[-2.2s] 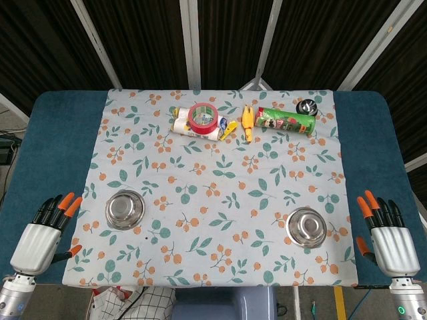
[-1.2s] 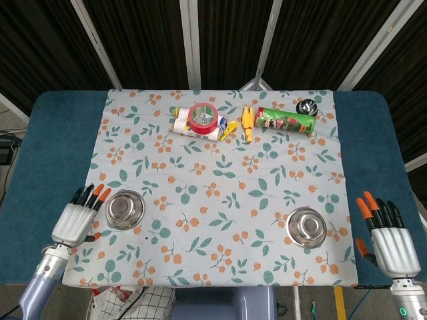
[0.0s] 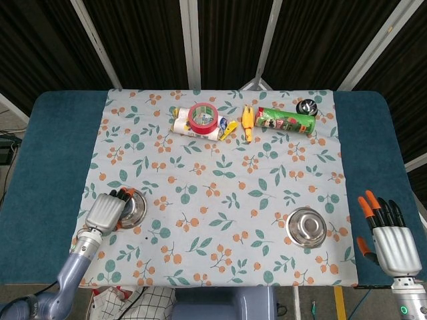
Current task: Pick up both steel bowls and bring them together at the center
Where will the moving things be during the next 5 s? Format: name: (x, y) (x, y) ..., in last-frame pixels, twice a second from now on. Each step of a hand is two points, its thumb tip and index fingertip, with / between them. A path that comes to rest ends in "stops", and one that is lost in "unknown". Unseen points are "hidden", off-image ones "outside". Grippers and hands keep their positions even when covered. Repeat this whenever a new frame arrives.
steel bowl: (127, 209) (130, 205) (116, 197) (114, 195) (116, 197) (117, 198) (118, 198) (119, 198) (126, 197) (142, 197) (162, 199)
steel bowl: (306, 227) (306, 227) (306, 227) (306, 227) (306, 229) (305, 232) (305, 232) (303, 228) (303, 212) (301, 193) (294, 183)
left robot hand: (120, 225)/(133, 190) (121, 222)/(135, 184) (108, 216)/(120, 176) (107, 214)/(118, 173) (109, 216)/(120, 175) (110, 217)/(121, 177) (111, 217)/(122, 177) (112, 217)/(123, 177) (117, 215)/(130, 176) (133, 216)/(147, 178) (150, 217)/(166, 182)
right robot hand: (358, 238)/(359, 197) (348, 234)/(345, 195) (324, 239)/(312, 201) (312, 254)/(297, 216) (309, 252)/(293, 215) (308, 252)/(293, 215) (308, 251)/(293, 214) (305, 248)/(292, 211) (303, 232)/(295, 193) (296, 211)/(299, 171) (290, 193)/(292, 163)

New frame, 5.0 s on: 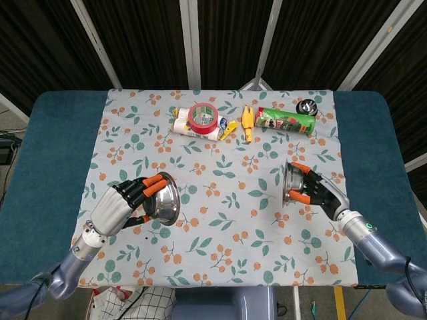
steel bowl: (162, 199) (178, 197) (189, 204) (198, 209) (196, 216) (193, 216) (199, 215) (202, 216) (199, 217) (187, 212) (176, 211)
steel bowl: (294, 183) (267, 190) (244, 196) (223, 207) (217, 209) (227, 199) (222, 207) (218, 213) (228, 205) (247, 192) (257, 195)
left robot hand: (150, 217)/(166, 182) (165, 215)/(183, 181) (175, 221)/(194, 187) (182, 223)/(204, 191) (180, 228)/(204, 197) (176, 229)/(203, 199) (180, 226)/(207, 197) (183, 228)/(212, 200) (181, 229)/(210, 201) (170, 224)/(199, 194) (160, 223)/(189, 193)
right robot hand: (290, 193)/(292, 163) (266, 197)/(270, 173) (243, 201)/(248, 178) (221, 217)/(225, 191) (216, 221)/(221, 192) (230, 208)/(235, 182) (224, 219)/(228, 191) (218, 226)/(222, 195) (228, 218)/(232, 186) (247, 208)/(248, 174) (259, 214)/(250, 180)

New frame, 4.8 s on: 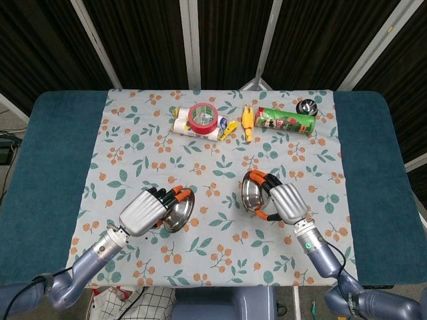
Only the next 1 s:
steel bowl: (178, 210) (173, 214) (170, 214)
steel bowl: (256, 191) (260, 201) (259, 211)
left robot hand: (161, 222)/(190, 191) (158, 226)/(186, 196) (155, 230)/(179, 196)
right robot hand: (256, 211)/(250, 175) (265, 219)/(249, 190) (262, 230)/(249, 200)

